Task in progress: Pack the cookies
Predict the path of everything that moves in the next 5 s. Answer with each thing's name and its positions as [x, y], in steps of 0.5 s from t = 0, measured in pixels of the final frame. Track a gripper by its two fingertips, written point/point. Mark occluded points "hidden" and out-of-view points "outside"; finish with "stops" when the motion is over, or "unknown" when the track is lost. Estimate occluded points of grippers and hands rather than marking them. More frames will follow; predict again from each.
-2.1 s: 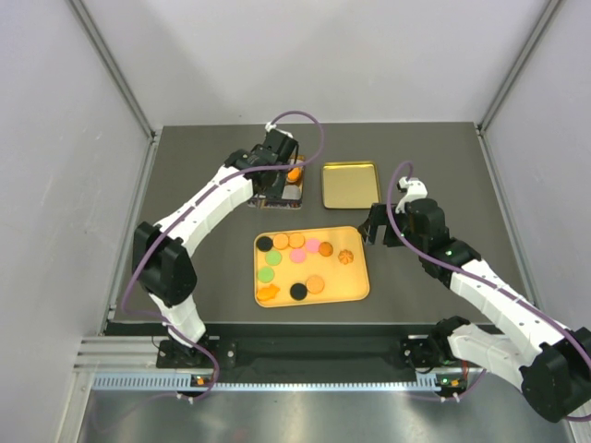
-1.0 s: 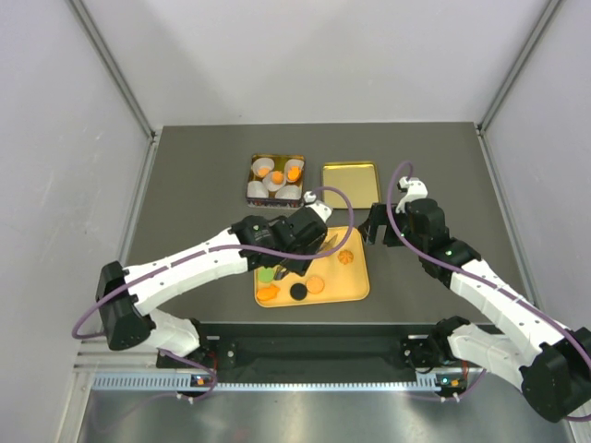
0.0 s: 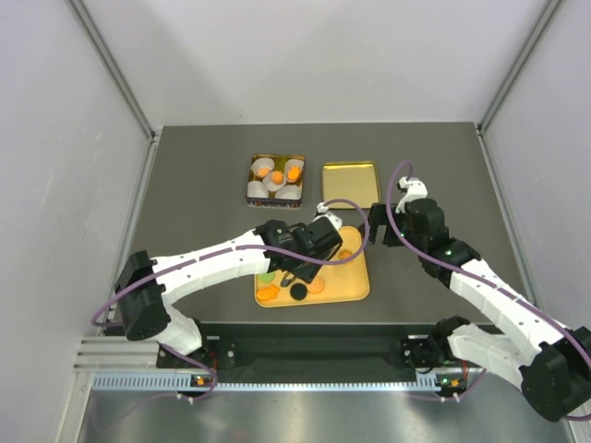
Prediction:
metal tongs: [309, 261] [311, 262] [313, 261] [315, 260] [314, 260] [315, 260] [316, 261] [318, 261] [319, 261] [320, 261] [322, 257]

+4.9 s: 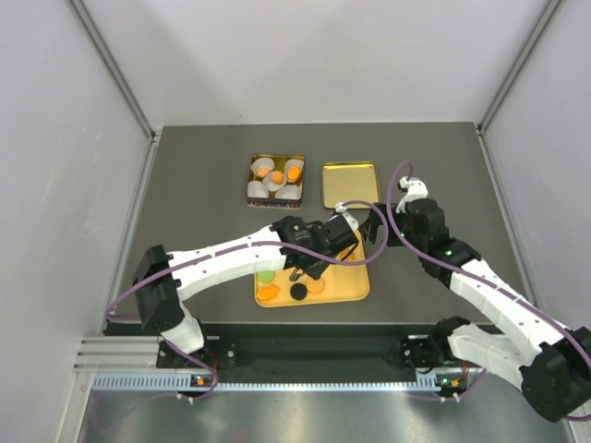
metal tongs: [322, 257] [321, 257] [321, 256] [320, 255] [320, 255] [318, 255] [314, 255] [314, 252] [313, 249] [301, 235] [280, 212]
robot's left gripper: [305, 260]/[314, 268] [303, 259]/[314, 268] [303, 258]/[315, 269] [302, 257]/[314, 268] [303, 258]/[315, 269] [302, 259]/[314, 270] [300, 261]/[311, 270] [301, 261]/[310, 269] [301, 257]/[310, 265] [294, 249]/[304, 256] [274, 218]/[285, 223]

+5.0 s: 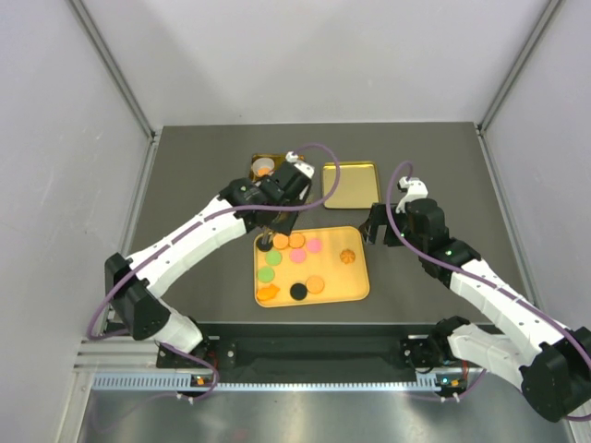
metal tongs: [281, 213] [277, 198] [277, 199] [278, 199] [278, 199] [282, 202] [290, 220] [296, 245] [296, 248] [296, 250] [295, 254]
robot's left gripper: [275, 220]/[287, 226] [268, 205]/[280, 209] [267, 203]/[279, 207] [267, 205]/[279, 209] [266, 204]/[280, 209] [275, 199]/[288, 204] [286, 238]/[298, 245] [283, 249]/[295, 256] [282, 252]/[295, 260] [282, 253]/[295, 262] [281, 256]/[293, 265]

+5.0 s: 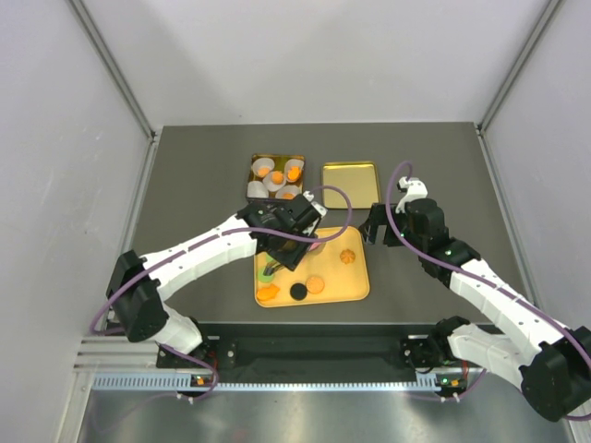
metal tongs: [295, 254] [296, 251] [297, 249] [295, 244] [279, 226] [263, 209] [251, 193] stops
robot's left gripper: [281, 256]/[293, 265] [280, 260]/[291, 270] [283, 253]/[293, 260] [286, 251]/[295, 258] [283, 241]/[292, 247] [255, 211]/[265, 215] [242, 197]/[252, 200] [242, 197]/[252, 199] [241, 199]/[252, 201] [240, 203]/[252, 206] [240, 203]/[253, 207]

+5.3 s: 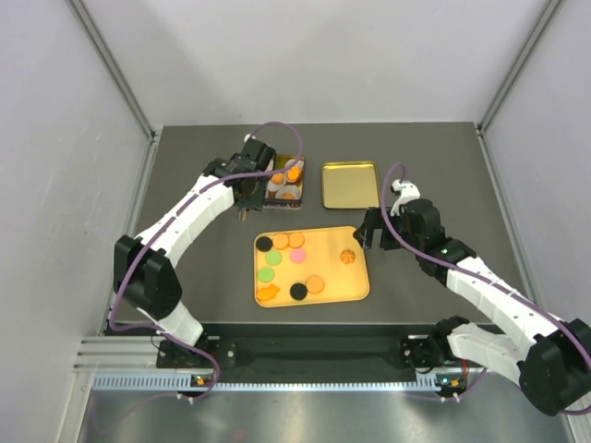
metal tongs: [252, 197] [215, 188] [202, 203] [199, 221] stops
gold tin lid with Santa picture: [350, 185] [350, 185] [350, 185] [350, 185] [350, 185] [351, 185] [351, 185] [351, 183] [351, 190] [348, 194] [336, 191]
robot's left gripper: [240, 203]/[253, 206] [217, 186]/[231, 185] [200, 219]/[213, 215] [191, 228]/[214, 218] [193, 209]/[217, 197] [270, 206]/[293, 203] [301, 207]/[322, 205] [306, 200]/[329, 199] [297, 185]/[320, 181] [301, 181]/[322, 177] [306, 191]/[322, 186]
robot's right gripper: [355, 233]/[383, 230] [355, 233]/[383, 230] [356, 232]/[384, 229] [357, 232]/[385, 229] [356, 215]/[386, 215] [364, 190]/[385, 194] [372, 187]/[386, 189] [378, 187]/[378, 187] [383, 194]/[383, 194] [377, 195]/[377, 195] [362, 194]/[362, 194]

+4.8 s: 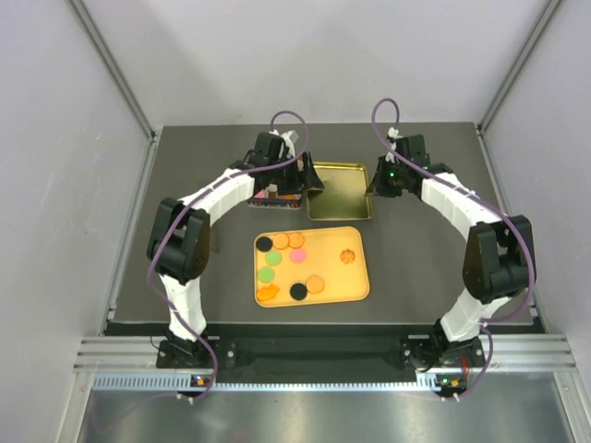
gold tin lid with Santa picture: [339, 191] [331, 192] [314, 189] [307, 185] [307, 185] [310, 182] [309, 176] [298, 160] [304, 151] [311, 145] [314, 139]
robot's left gripper: [303, 191]/[323, 186] [311, 182]/[313, 182] [288, 179]/[290, 178] [285, 178]/[288, 177] [285, 177]/[287, 176] [284, 177]/[286, 176] [271, 166]/[288, 158] [223, 133]/[237, 123] [233, 170]/[247, 162] [242, 180]/[250, 176] [247, 183]/[249, 182]
robot's right gripper: [366, 192]/[366, 192] [358, 197]/[359, 197] [323, 204]/[353, 189] [300, 238]/[319, 210] [301, 218]/[316, 195] [308, 196]/[310, 191] [314, 192]/[315, 190] [298, 178]/[300, 175] [310, 153]/[311, 153] [312, 146]/[312, 146] [316, 144]/[317, 144]

